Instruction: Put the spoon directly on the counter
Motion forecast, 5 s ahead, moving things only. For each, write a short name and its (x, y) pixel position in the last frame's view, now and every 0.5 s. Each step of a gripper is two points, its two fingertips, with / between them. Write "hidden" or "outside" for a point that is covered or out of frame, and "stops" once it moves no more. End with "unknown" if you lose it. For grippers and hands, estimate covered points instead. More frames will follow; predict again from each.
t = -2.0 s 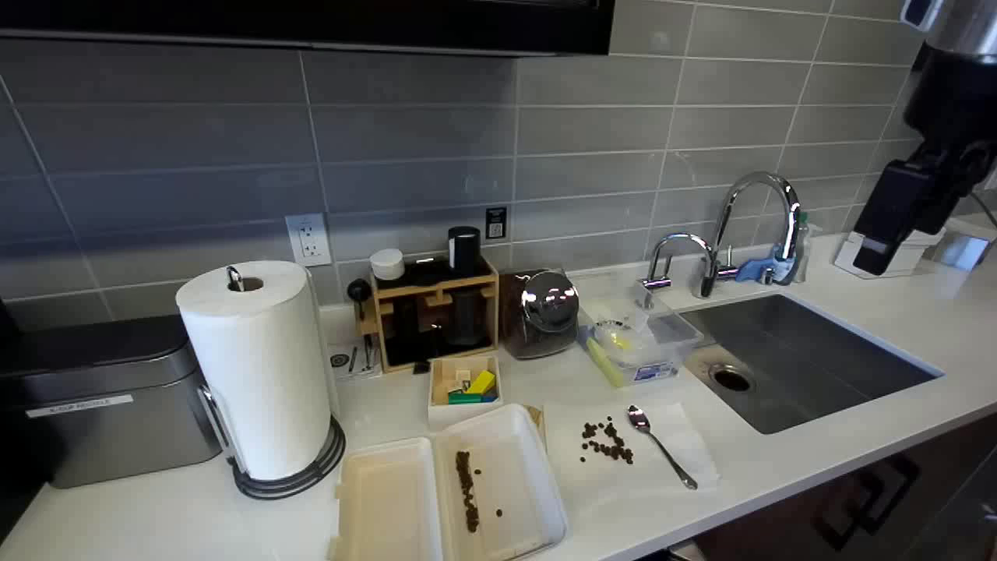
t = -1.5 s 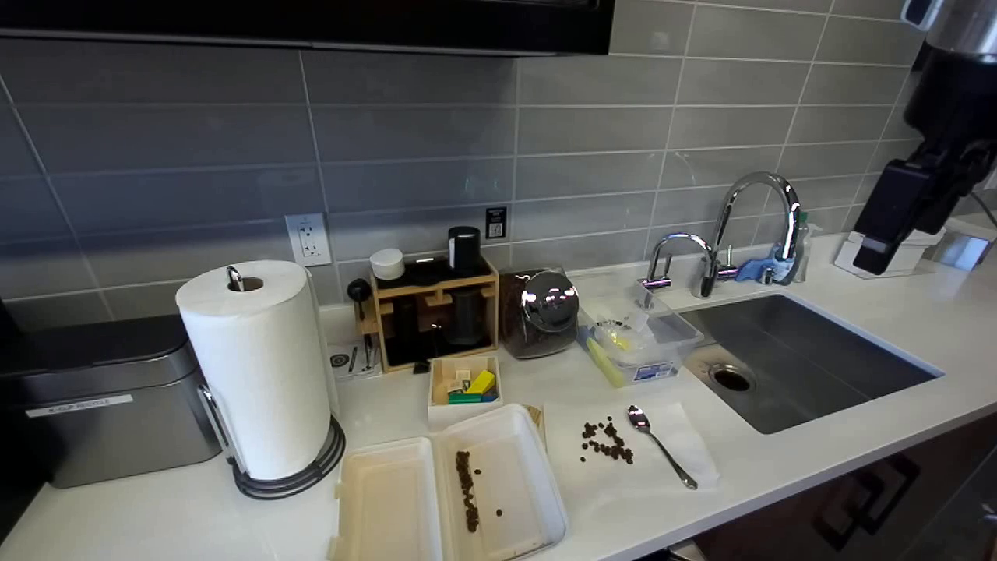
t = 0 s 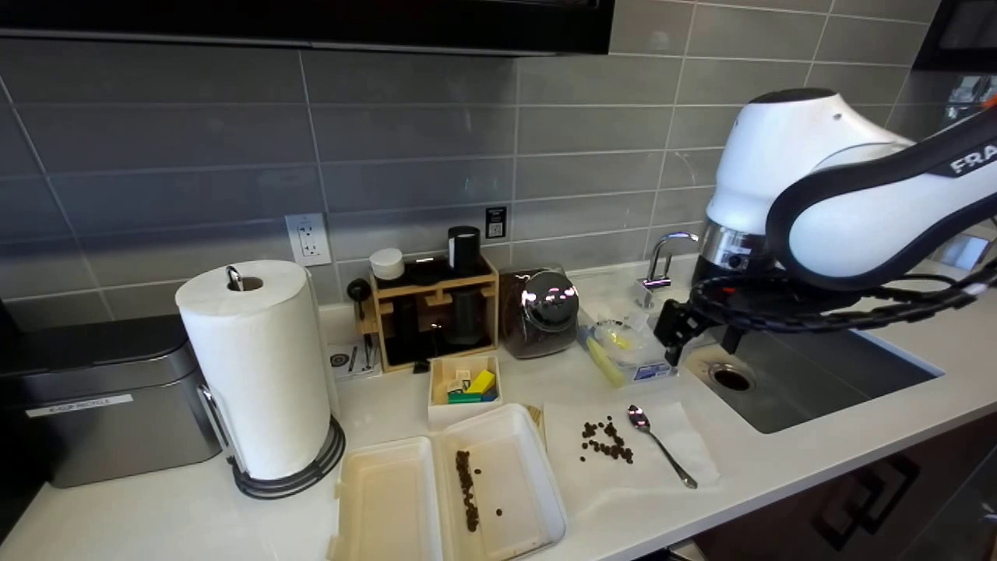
metal spoon: (661, 446) (661, 446) (661, 446) (661, 446) (661, 446) (661, 446) (661, 446) (659, 446) (654, 435) (639, 417) (602, 390)
gripper: (725, 351)/(673, 363) (712, 386)/(661, 396) (710, 383)/(660, 392) (704, 413)/(657, 423) (686, 433)/(651, 440) (672, 440)/(654, 444) (668, 442)/(654, 445) (658, 443)/(655, 444) (655, 436)/(651, 437) (646, 419)/(642, 421) (600, 387)/(598, 390)

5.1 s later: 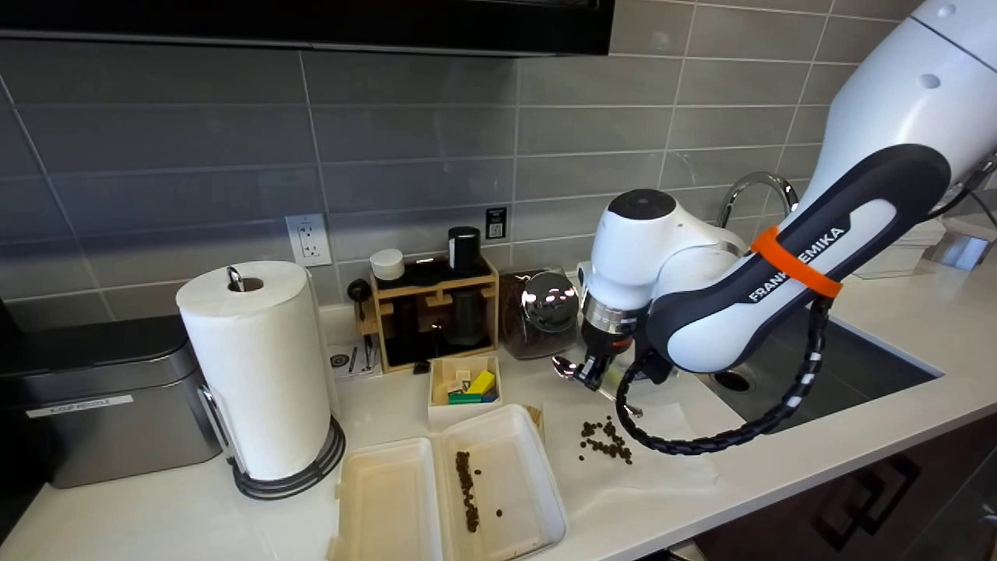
metal spoon: (595, 385) (584, 382) (578, 379) (556, 377) (548, 379) stops
gripper: (593, 383)/(591, 386) (584, 379)/(582, 382) (577, 376)/(577, 380) (548, 370)/(548, 373) (547, 376)/(547, 379) (544, 380)/(545, 383) (538, 372)/(540, 392) (542, 355)/(540, 390) (576, 343)/(561, 374) (624, 345)/(601, 374) (691, 341)/(653, 364)

